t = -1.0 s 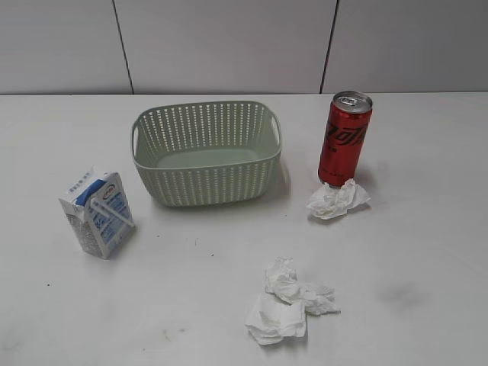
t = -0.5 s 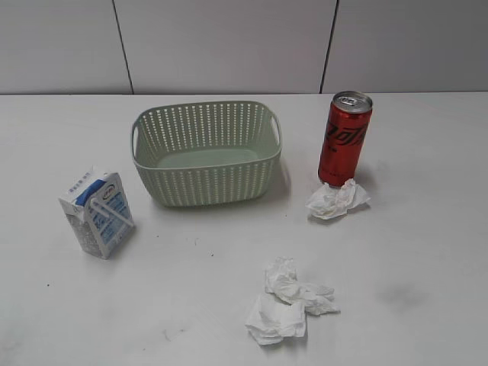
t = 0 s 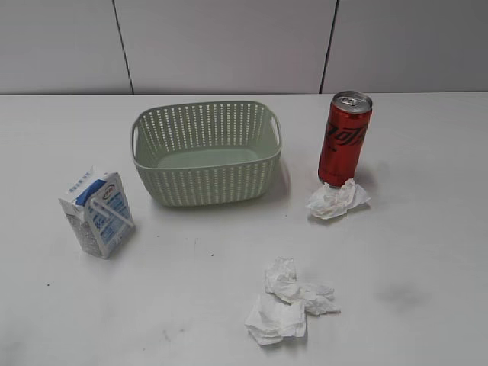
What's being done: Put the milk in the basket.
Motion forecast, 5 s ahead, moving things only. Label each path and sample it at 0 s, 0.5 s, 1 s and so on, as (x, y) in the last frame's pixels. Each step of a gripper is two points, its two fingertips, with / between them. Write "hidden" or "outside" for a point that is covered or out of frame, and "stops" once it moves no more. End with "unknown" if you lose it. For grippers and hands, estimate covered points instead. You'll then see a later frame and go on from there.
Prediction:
blue and white milk carton: (97, 213) (97, 213) (97, 213) (97, 213) (97, 213) (91, 212) (73, 153) (128, 65) (187, 130) (189, 147) (191, 148)
robot's left gripper: outside outside (22, 137)/(71, 153) (52, 190)/(97, 205) (73, 201)/(113, 214) (88, 211)/(107, 217) (64, 171)/(85, 179) (125, 42)/(147, 44) (184, 130)/(201, 134) (185, 141)/(205, 146) (170, 103)/(207, 113)

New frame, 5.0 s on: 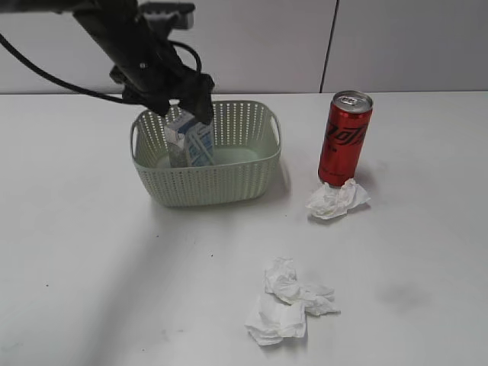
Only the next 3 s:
robot's left gripper: (173, 114)/(210, 123) (29, 24)/(78, 38) outside outside stops

